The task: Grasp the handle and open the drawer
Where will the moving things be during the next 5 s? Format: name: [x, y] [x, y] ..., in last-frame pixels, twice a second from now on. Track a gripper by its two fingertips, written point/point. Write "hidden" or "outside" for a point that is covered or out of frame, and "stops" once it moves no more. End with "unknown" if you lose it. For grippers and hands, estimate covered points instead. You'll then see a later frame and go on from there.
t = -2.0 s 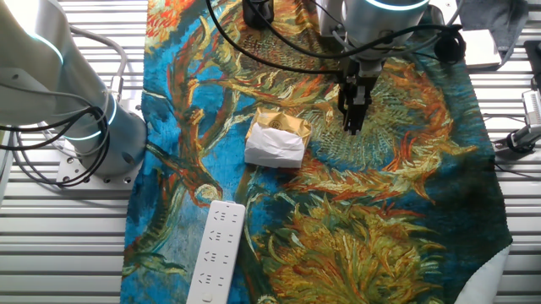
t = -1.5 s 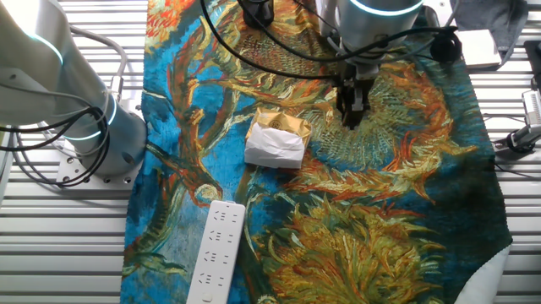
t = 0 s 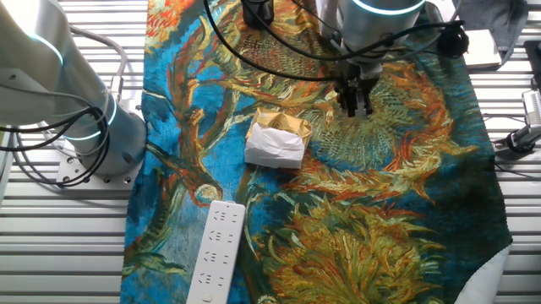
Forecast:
gripper: [345, 110]/[345, 110] [345, 110]/[345, 110] [345, 109]/[345, 109] [346, 108]/[346, 108] [362, 104]/[362, 104] [382, 94]/[382, 94] [387, 89]/[387, 89] [388, 81]/[388, 81] [390, 74]/[390, 74] [391, 71]/[391, 71] [393, 68]/[393, 68]

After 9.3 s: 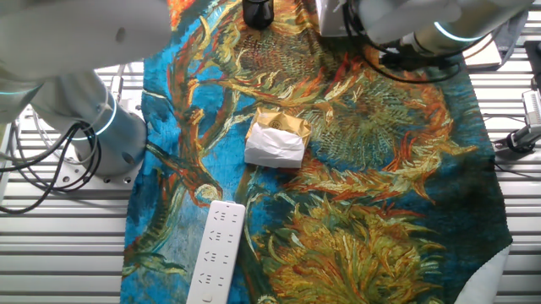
gripper: [394, 70]/[394, 70] [394, 70]/[394, 70] [393, 69]/[393, 69] [393, 69]/[393, 69] [393, 69]/[393, 69] [393, 69]/[393, 69] [386, 66]/[386, 66] [376, 56]/[385, 54] [370, 46]/[386, 43] [367, 42]/[382, 41] [366, 41]/[381, 40]

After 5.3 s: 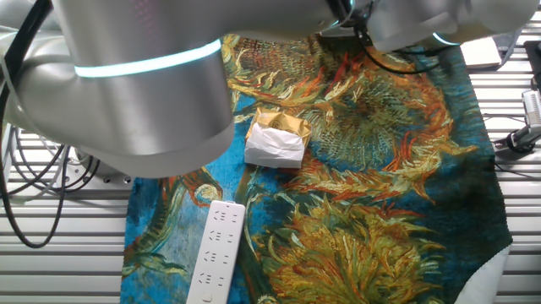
gripper: [366, 42]/[381, 40] [367, 41]/[382, 40] [363, 44]/[386, 40] [363, 43]/[386, 39] [352, 41]/[375, 38] [342, 40]/[365, 37] [344, 34]/[367, 33] [345, 30]/[368, 29] stops

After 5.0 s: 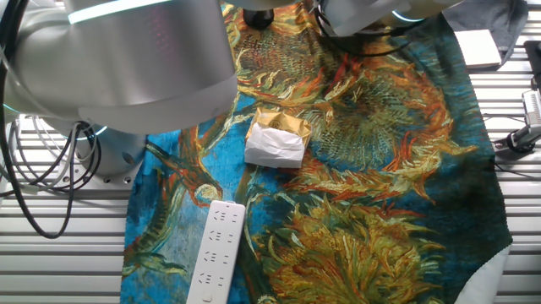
gripper: [344, 27]/[368, 26] [347, 27]/[365, 26] [352, 27]/[360, 27] [354, 28]/[362, 28] [355, 30]/[364, 29] [356, 35]/[364, 34] [357, 39]/[366, 38] [358, 43]/[366, 42] stops

